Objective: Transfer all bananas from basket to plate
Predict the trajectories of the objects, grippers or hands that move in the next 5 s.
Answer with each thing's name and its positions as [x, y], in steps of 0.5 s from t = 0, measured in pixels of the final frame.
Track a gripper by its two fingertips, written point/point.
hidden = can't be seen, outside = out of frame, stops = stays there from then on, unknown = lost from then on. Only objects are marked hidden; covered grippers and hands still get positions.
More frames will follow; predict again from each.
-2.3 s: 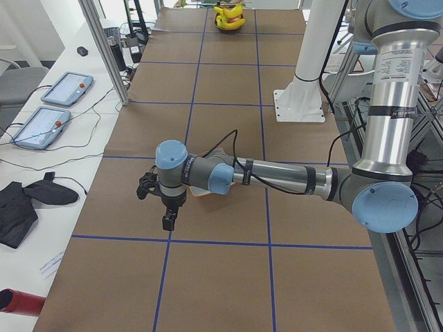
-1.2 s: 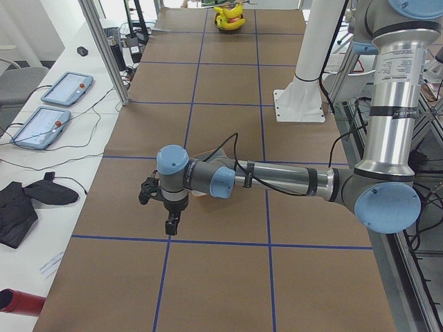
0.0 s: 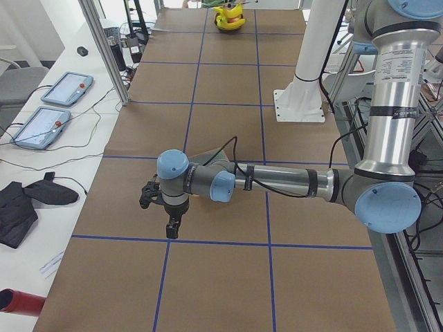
robot's right gripper: [229, 8]/[226, 4] [230, 9]/[226, 5] [228, 12]/[225, 8] [228, 15]/[224, 11] [228, 16]/[225, 13] [229, 17]/[225, 13] [228, 18]/[225, 14] stops

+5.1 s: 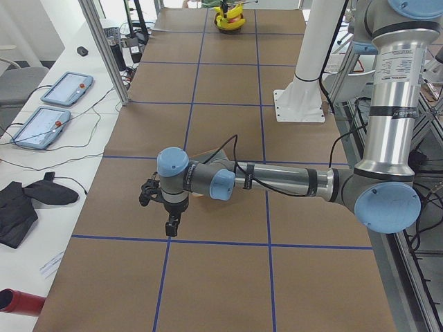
yellow banana: [233, 12] [232, 11] [227, 9] [222, 8] [217, 6] [216, 25] [218, 41] [221, 52] [224, 63] [226, 65] [227, 65]
robot's left gripper: [174, 234]/[182, 212] [174, 234]/[182, 212] [174, 232]/[181, 210] [170, 226]/[178, 204] [163, 200]/[170, 180] [161, 166]/[165, 148] [176, 127]/[175, 109] [186, 104]/[183, 86] [198, 94]/[194, 75] [214, 84]/[211, 66] [233, 79]/[231, 61]
robot's right gripper: [225, 19]/[224, 17] [223, 17]/[222, 15] [222, 9]/[221, 7] outside [203, 9]/[204, 7] [201, 31]/[202, 30] [203, 46]/[205, 44] [206, 58]/[209, 56] [208, 65]/[211, 63] stops

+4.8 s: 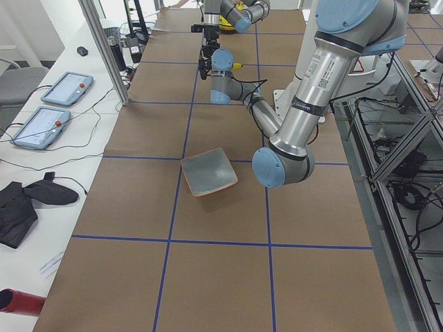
yellow banana: [226, 66] [228, 65] [230, 65] [231, 66] [232, 66] [232, 66] [231, 66] [230, 67] [228, 68] [213, 74] [204, 100]
robot's left gripper: [224, 81]/[222, 62] [237, 78]/[235, 60] [236, 78]/[235, 61] [236, 77]/[234, 60] [238, 76]/[237, 61] [238, 74]/[237, 64] [238, 72]/[237, 65] [238, 71]/[237, 64] [237, 74]/[236, 68] [224, 82]/[222, 76] [212, 103]/[209, 97]
robot's right gripper: [209, 67]/[213, 66] [210, 66]/[213, 66] [212, 67]/[216, 66] [214, 68]/[217, 67] [214, 67]/[217, 67] [215, 68]/[218, 67] [215, 68]/[218, 67] [214, 66]/[220, 65] [213, 60]/[220, 60] [209, 43]/[216, 43] [203, 34]/[208, 34]

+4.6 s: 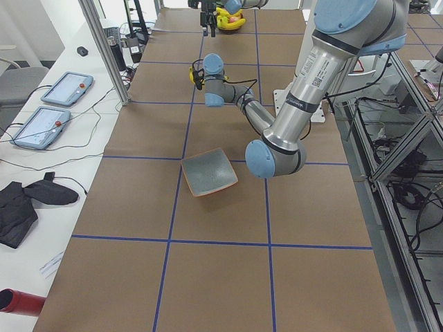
yellow banana: [207, 76] [203, 110] [199, 144] [203, 160] [206, 168] [208, 170] stops
robot's left gripper: [219, 86]/[217, 79] [211, 112]/[208, 106] [215, 144]/[210, 138] [222, 161]/[217, 155] [221, 168]/[217, 162] [216, 171]/[204, 156] [192, 165]/[181, 147] [174, 162]/[166, 142] [172, 161]/[164, 141] stops
robot's right gripper: [206, 38]/[213, 39] [202, 34]/[207, 34] [200, 35]/[205, 35] [200, 37]/[204, 36] [200, 37]/[204, 36] [200, 37]/[204, 36] [198, 32]/[202, 31] [201, 24]/[202, 19] [212, 15]/[212, 8] [225, 12]/[224, 5] [231, 11]/[227, 5]

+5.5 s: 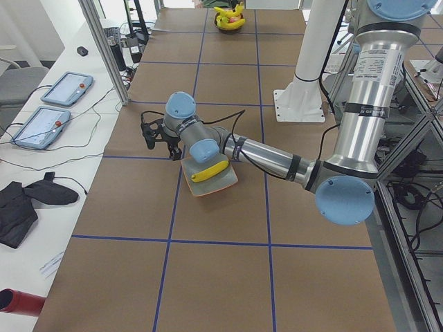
yellow banana: [230, 12] [230, 12] [230, 12] [230, 12] [230, 12] [229, 12] [228, 11] [226, 11] [213, 25] [199, 40] [203, 55]
robot's left gripper: [171, 157]/[164, 137] [170, 155]/[163, 135] [169, 154]/[163, 133] [168, 151]/[162, 131] [167, 148]/[161, 128] [167, 148]/[161, 128] [167, 149]/[161, 129] [167, 148]/[161, 128] [170, 143]/[166, 123] [173, 132]/[169, 113] [180, 117]/[178, 99]
robot's right gripper: [234, 13]/[230, 6] [236, 14]/[232, 8] [238, 14]/[234, 9] [239, 15]/[235, 9] [239, 15]/[236, 11] [238, 15]/[236, 12] [235, 13]/[233, 11] [226, 3]/[224, 1] [206, 11]/[204, 8] [202, 41]/[201, 38] [213, 65]/[213, 63]

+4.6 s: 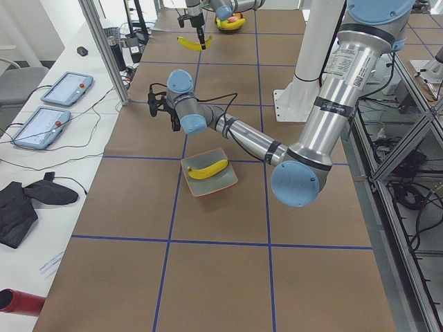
yellow banana: [195, 45] [207, 59] [218, 71] [220, 72] [222, 72] stops
robot's left gripper: [174, 128]/[171, 109] [183, 112]/[181, 93] [196, 97]/[194, 78] [208, 86]/[207, 67] [214, 80]/[213, 62] [214, 81]/[214, 63] [217, 81]/[216, 64] [218, 81]/[217, 66] [218, 79]/[218, 69] stops
robot's right gripper: [204, 50]/[204, 47] [218, 69]/[217, 67] [226, 76]/[226, 74] [229, 77]/[228, 75] [231, 78]/[230, 76] [233, 77]/[232, 75] [233, 77]/[232, 75] [233, 77]/[233, 75] [234, 76]/[233, 75] [233, 76]/[232, 75] [231, 73]/[230, 71]

